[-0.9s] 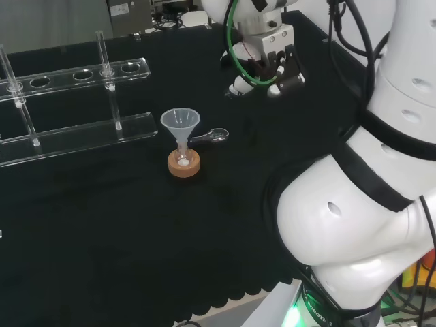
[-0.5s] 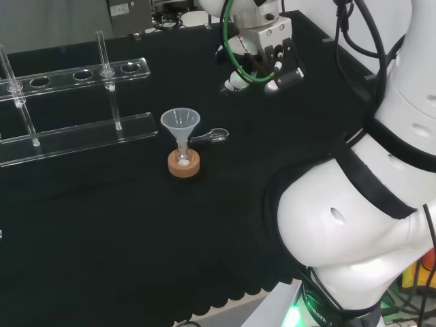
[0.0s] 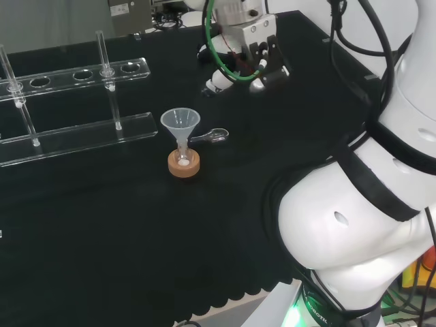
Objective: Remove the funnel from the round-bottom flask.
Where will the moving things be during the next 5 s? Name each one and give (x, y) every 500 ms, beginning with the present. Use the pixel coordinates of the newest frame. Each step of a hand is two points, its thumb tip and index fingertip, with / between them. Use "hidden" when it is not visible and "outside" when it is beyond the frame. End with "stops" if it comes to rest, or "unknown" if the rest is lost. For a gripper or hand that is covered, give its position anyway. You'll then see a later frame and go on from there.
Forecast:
five-fingered robot hand: (204, 93)/(200, 59) (185, 97)/(185, 67) (175, 107)/(176, 75) (169, 117)/(168, 83) (168, 124)/(165, 89) (169, 129)/(165, 94) (171, 133)/(166, 99) (172, 138)/(166, 105) (173, 142)/(167, 107) (173, 142)/(167, 108) (172, 136)/(166, 104)

